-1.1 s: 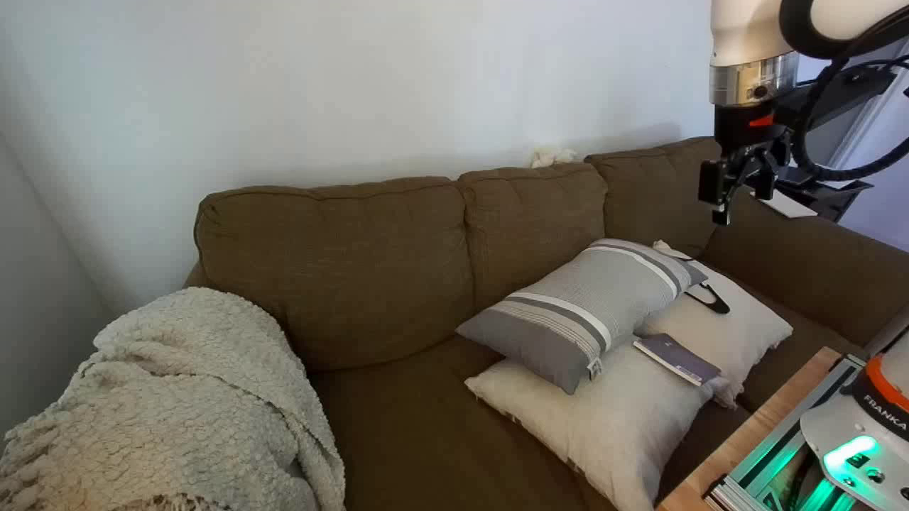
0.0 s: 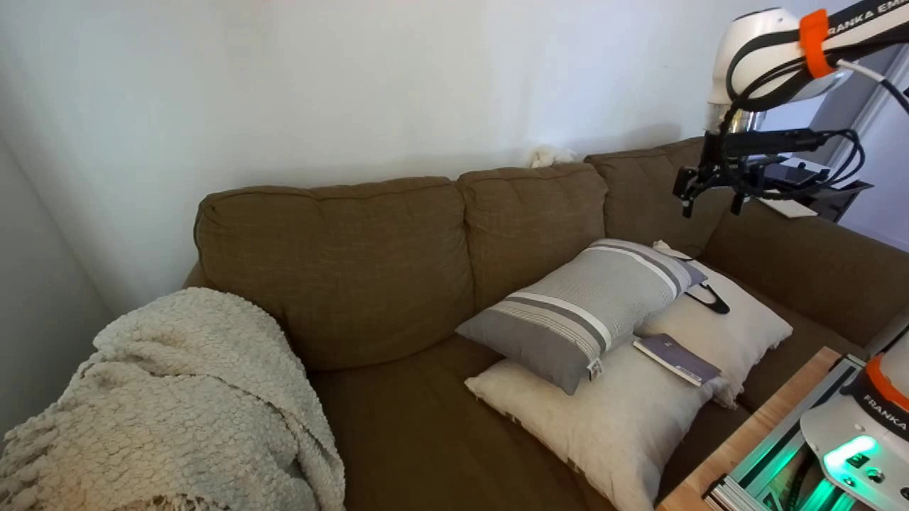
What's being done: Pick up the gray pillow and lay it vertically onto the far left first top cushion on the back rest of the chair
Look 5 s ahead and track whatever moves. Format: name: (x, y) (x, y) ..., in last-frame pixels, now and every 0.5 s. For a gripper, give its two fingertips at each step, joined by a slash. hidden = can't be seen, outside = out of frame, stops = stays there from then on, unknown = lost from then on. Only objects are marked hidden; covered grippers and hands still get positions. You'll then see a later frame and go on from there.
gray striped pillow: (581, 309) (581, 309) (581, 309) (581, 309) (581, 309) (581, 309) (579, 309) (581, 312) (581, 314) (574, 315) (567, 342)
gripper: (734, 212)/(689, 216) (719, 236)/(675, 238) (678, 260)/(637, 251) (634, 265)/(600, 255) (627, 278)/(597, 274) (618, 295)/(596, 296) (608, 286)/(603, 286) (609, 285)/(609, 285) (611, 278)/(611, 278) (601, 266)/(601, 266) (590, 235)/(590, 235)

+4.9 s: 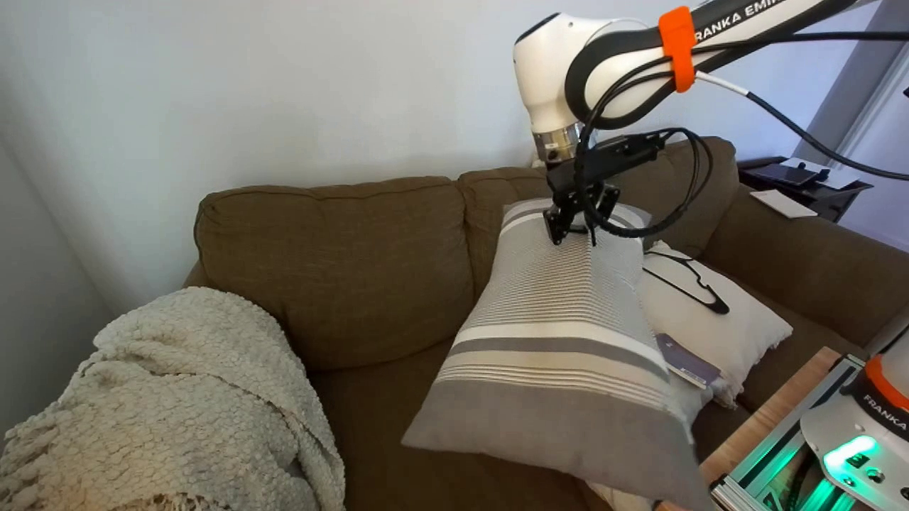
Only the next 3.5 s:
gray striped pillow: (567, 348) (569, 308) (540, 326) (463, 306) (457, 331) (432, 319) (409, 297) (402, 294)
gripper: (592, 242)/(592, 242) (577, 222)/(577, 222) (544, 235)/(544, 235) (484, 232)/(484, 232) (463, 231)/(463, 231) (440, 242)/(440, 242) (411, 219)/(411, 219) (427, 232)/(427, 232)

